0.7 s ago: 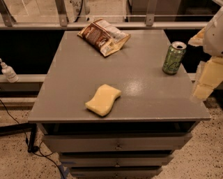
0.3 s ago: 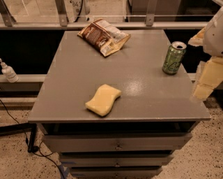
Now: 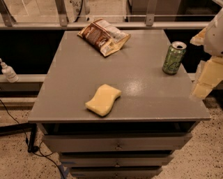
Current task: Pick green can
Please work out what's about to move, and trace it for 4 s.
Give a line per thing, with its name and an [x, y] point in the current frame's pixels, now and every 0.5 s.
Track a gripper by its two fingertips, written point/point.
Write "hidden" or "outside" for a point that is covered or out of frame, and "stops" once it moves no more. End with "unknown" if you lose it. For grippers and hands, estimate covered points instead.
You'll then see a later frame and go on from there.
green soda can: [174, 58] [174, 58] [174, 58] [174, 58] [174, 58] [174, 58] [174, 58] [174, 56] [174, 50]
robot gripper: [194, 99]/[191, 42] [202, 90]/[209, 39] [203, 80]/[218, 37] [197, 72]/[217, 38] [185, 70]/[206, 43] [176, 69]/[190, 45] [167, 67]/[175, 47] [164, 59]/[169, 49] [164, 52]/[169, 43]

